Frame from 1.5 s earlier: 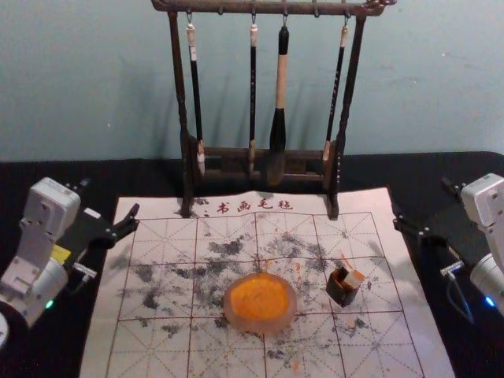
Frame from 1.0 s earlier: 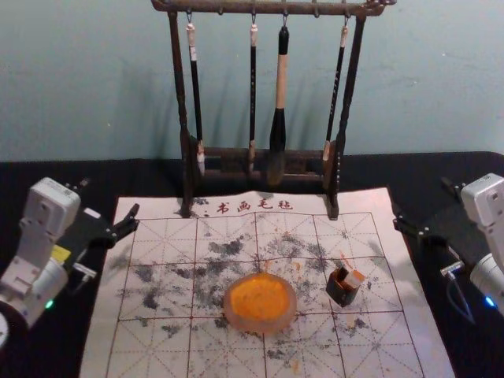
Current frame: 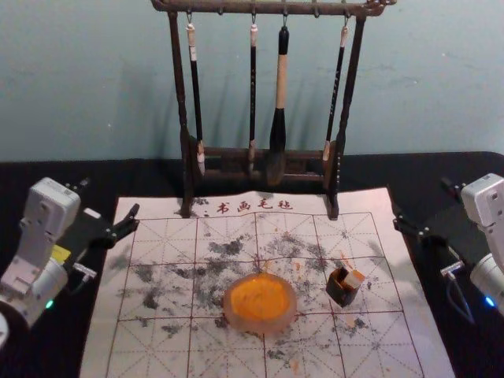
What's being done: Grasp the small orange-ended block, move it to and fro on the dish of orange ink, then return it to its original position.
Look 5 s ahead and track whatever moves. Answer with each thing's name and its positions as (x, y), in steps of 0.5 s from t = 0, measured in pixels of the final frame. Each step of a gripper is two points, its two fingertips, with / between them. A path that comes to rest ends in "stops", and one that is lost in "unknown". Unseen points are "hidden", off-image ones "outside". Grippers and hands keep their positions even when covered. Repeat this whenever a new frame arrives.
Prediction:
robot's right gripper: (397, 205)/(442, 180) (398, 202)/(444, 177) (403, 221)/(446, 190) (383, 284)/(415, 242) (366, 294)/(394, 254) (353, 292)/(380, 253) (347, 295)/(372, 255) (346, 295)/(371, 256) (347, 292)/(370, 257) (353, 283)/(364, 265) (360, 277)/(362, 273)

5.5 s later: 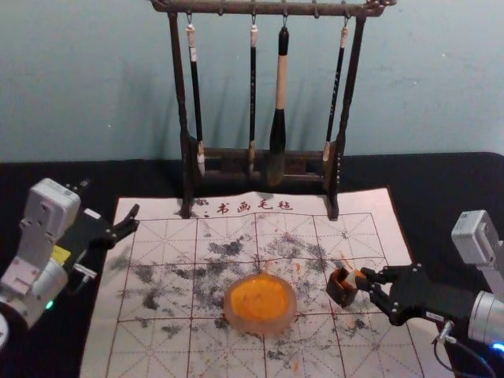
small orange-ended block: (350, 283) (350, 283) (352, 280) (353, 277) (355, 269) (355, 253) (336, 241) (308, 255) (291, 266) (280, 279) (274, 288)
robot's right gripper: (360, 277)/(362, 273) (359, 276)/(362, 271) (361, 273)/(364, 269) (363, 270)/(366, 266) (367, 263)/(370, 259) (372, 245)/(375, 240) (348, 231)/(350, 226) (318, 246)/(319, 241) (300, 256)/(302, 251) (287, 270)/(288, 264) (280, 279)/(281, 273)

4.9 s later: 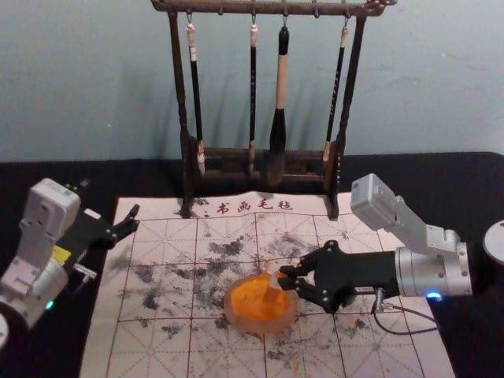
small orange-ended block: (275, 287) (268, 293) (265, 291) (262, 289) (270, 282) (274, 290) (270, 287) (266, 284) (266, 286) (268, 292) (271, 298)
robot's right gripper: (281, 278)/(282, 272) (273, 283)/(274, 278) (268, 283)/(269, 278) (267, 278)/(268, 273) (277, 273)/(278, 268) (279, 280)/(280, 274) (272, 287)/(272, 282) (267, 278)/(269, 272) (278, 269)/(279, 264) (283, 278)/(284, 273) (276, 291)/(277, 285)

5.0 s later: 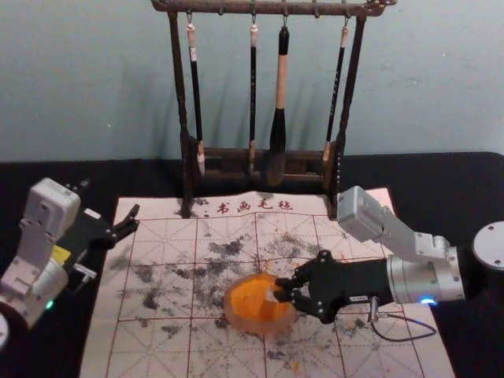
small orange-ended block: (271, 298) (267, 292) (262, 286) (273, 285) (276, 297) (266, 295) (260, 291) (270, 282) (277, 287) (275, 291) (291, 269)
robot's right gripper: (276, 291)/(277, 285) (265, 289)/(266, 283) (267, 275)/(268, 270) (279, 274)/(280, 268) (281, 289)/(282, 283) (268, 293)/(269, 287) (266, 281)/(267, 275) (277, 271)/(278, 266) (283, 280)/(284, 274) (281, 280)/(282, 275) (298, 258)/(300, 252)

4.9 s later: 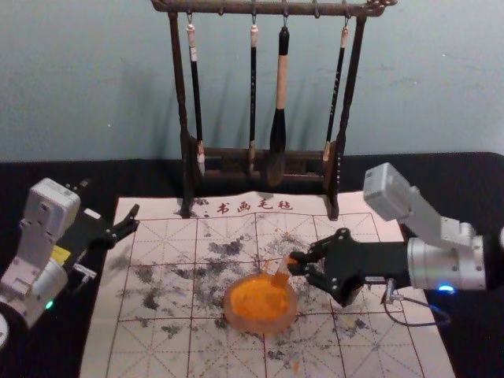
small orange-ended block: (283, 272) (323, 258) (350, 255) (356, 265) (354, 275) (353, 280) (351, 282) stops
robot's right gripper: (291, 263)/(292, 257) (333, 242)/(335, 237) (365, 245)/(367, 240) (365, 256)/(367, 251) (365, 266)/(366, 261) (361, 272)/(363, 267) (359, 274)/(360, 269) (355, 274)/(357, 269) (356, 274)/(357, 270) (354, 277)/(358, 267) (348, 287)/(360, 258)

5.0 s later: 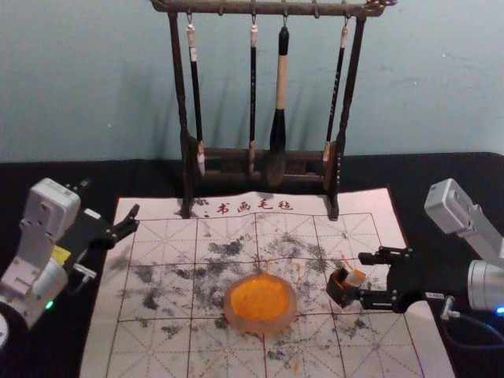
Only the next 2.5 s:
robot's right gripper: (348, 287)/(360, 258) (345, 288)/(364, 245) (378, 204)/(412, 170) (406, 227)/(447, 199) stops

